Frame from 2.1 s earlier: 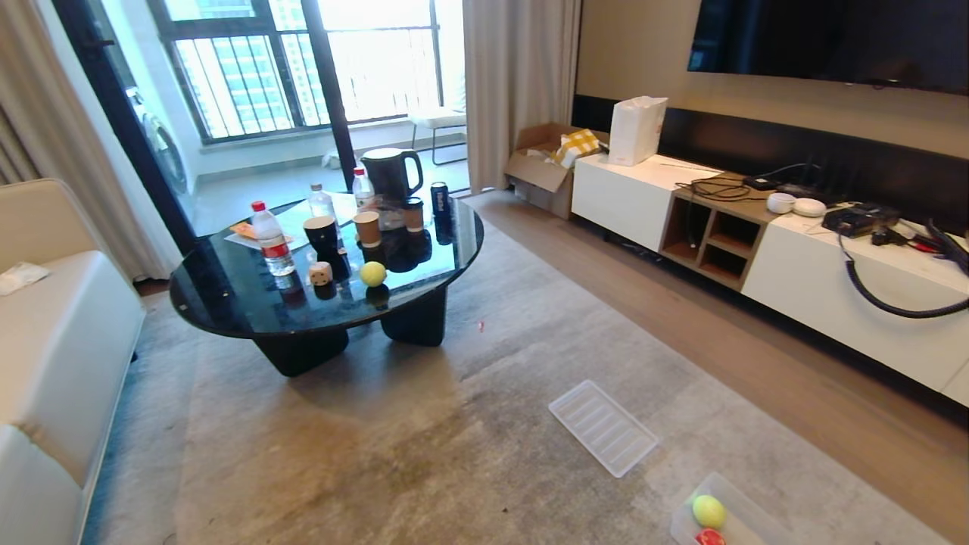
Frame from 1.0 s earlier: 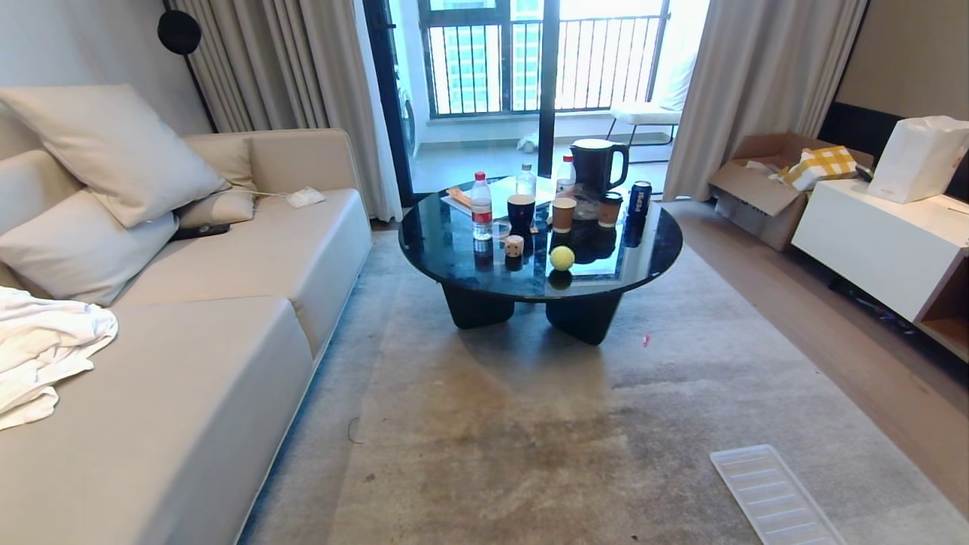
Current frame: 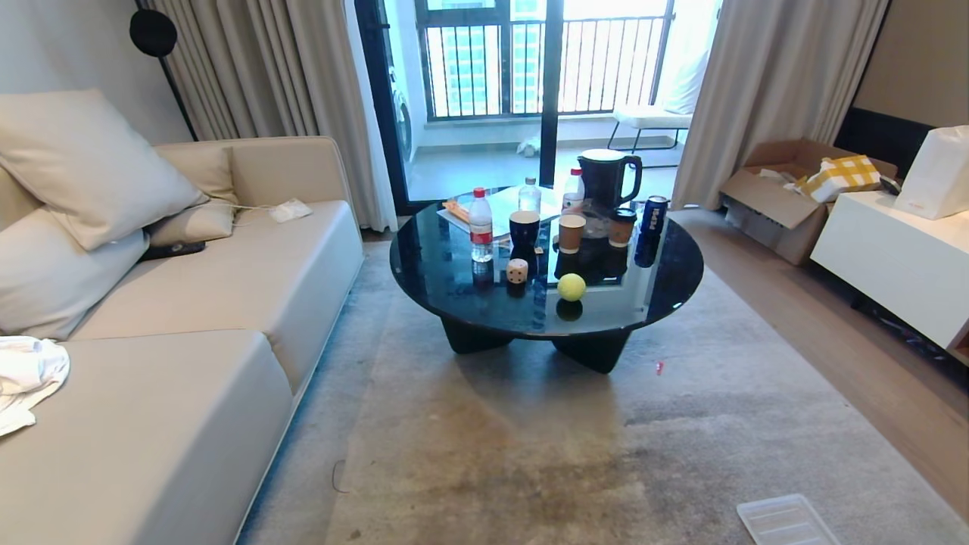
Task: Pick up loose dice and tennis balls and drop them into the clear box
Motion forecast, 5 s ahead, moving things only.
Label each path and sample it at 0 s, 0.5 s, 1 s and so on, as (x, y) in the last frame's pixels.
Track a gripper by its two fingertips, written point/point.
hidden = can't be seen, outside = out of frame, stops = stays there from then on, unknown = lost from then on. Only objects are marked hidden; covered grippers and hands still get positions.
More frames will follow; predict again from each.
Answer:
yellow-green tennis ball: (571, 288) (581, 313) (594, 346) (607, 382) (626, 431) (638, 463) (645, 481) (648, 490) (648, 490) (654, 489) (665, 491)

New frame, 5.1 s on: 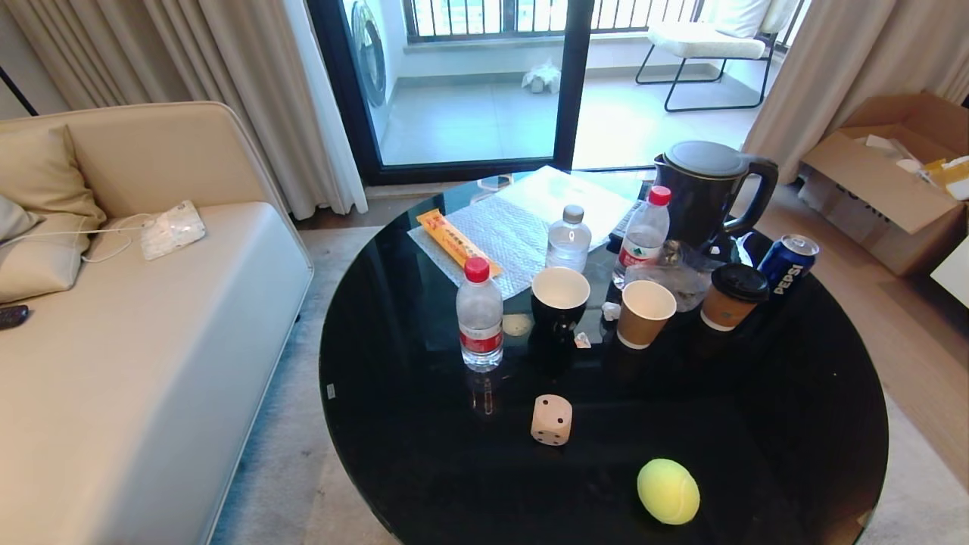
yellow-green tennis ball: (668, 492) (682, 498) (684, 499) (684, 500) (684, 500) (684, 500) (684, 500) (684, 500) (684, 500) (752, 528) (793, 543)
robot's right gripper: outside outside outside (888, 412)/(889, 412) (739, 469)/(767, 463) (717, 533)/(743, 498) (694, 527)/(719, 482) (672, 530)/(701, 482) (659, 506)/(685, 467) (680, 490)/(681, 489) (664, 469)/(683, 444)

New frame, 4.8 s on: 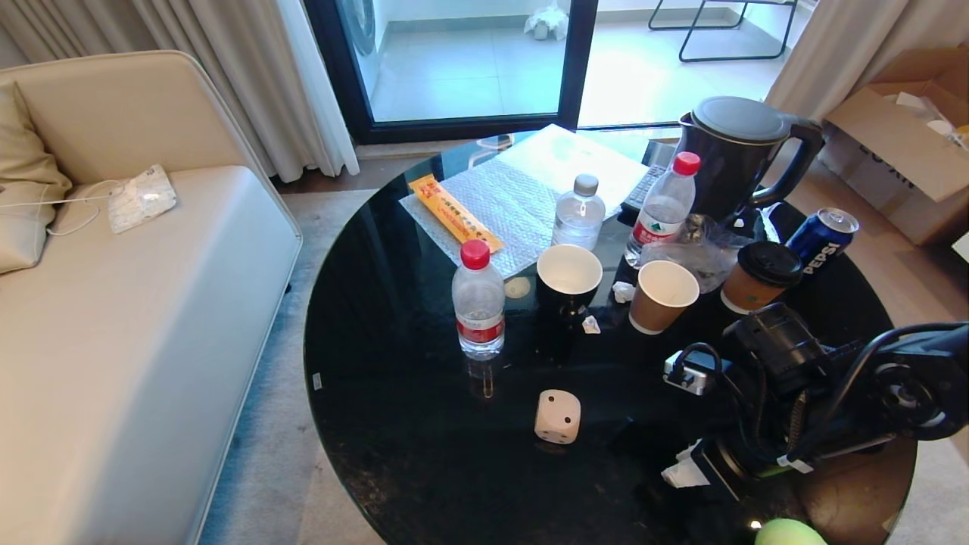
robot's right gripper: (670, 481)/(680, 466) (692, 469)/(722, 434) (734, 461)/(782, 423) (762, 458)/(824, 428) (814, 443)/(884, 431) (919, 490)/(926, 489) outside outside stops

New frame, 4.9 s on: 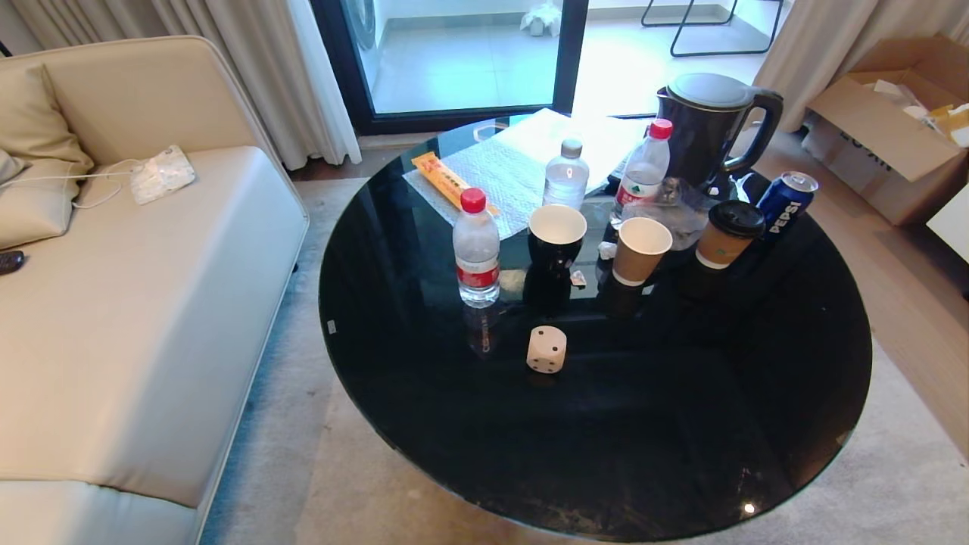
yellow-green tennis ball: hidden hidden hidden hidden (700, 522) (690, 490) (682, 463) (683, 446) (687, 428) (693, 410) (701, 394)

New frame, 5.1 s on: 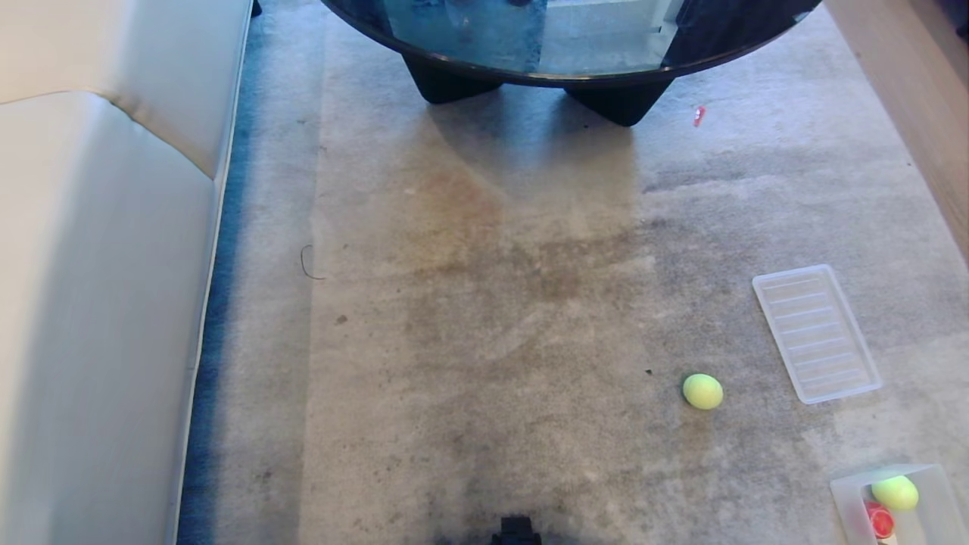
yellow-green tennis ball: (703, 392) (712, 380) (721, 368) (725, 363) stops
robot's right gripper: outside outside outside outside (889, 417)/(891, 417) (765, 417)/(792, 423) (719, 395)/(764, 408) (719, 379)/(770, 394) (701, 377)/(751, 391) (695, 368)/(741, 379) (705, 366)/(735, 372)

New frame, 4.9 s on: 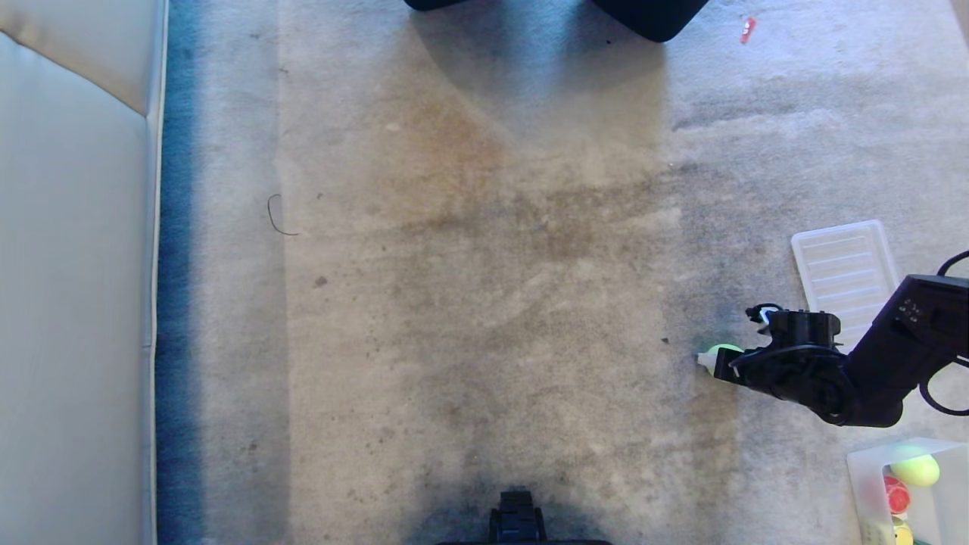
yellow-green tennis ball: (725, 363) (777, 349) (899, 389) hidden hidden hidden hidden hidden hidden hidden hidden
robot's right gripper: (705, 364)/(734, 371) (740, 359)/(773, 366) (839, 361)/(885, 366) outside outside stops

